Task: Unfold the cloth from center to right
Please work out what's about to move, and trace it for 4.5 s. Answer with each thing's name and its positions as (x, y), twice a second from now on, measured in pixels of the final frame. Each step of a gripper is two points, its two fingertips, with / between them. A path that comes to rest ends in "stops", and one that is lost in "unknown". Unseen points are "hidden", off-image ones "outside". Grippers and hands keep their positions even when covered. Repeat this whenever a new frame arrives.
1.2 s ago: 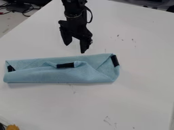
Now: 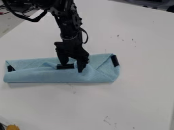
light blue cloth with black tape: (64, 69) (64, 69) (64, 69) (62, 70) (61, 72) (61, 74) (60, 77) (58, 82) (57, 84) (57, 85)
black robot gripper: (64, 65)/(80, 72) (64, 61)/(79, 68) (64, 63)/(77, 69) (68, 66)/(73, 67) (70, 72)/(73, 72) (71, 79)/(74, 79) (73, 90)/(75, 90) (75, 104)/(79, 105) (69, 107)/(85, 111) (64, 111)/(90, 118)

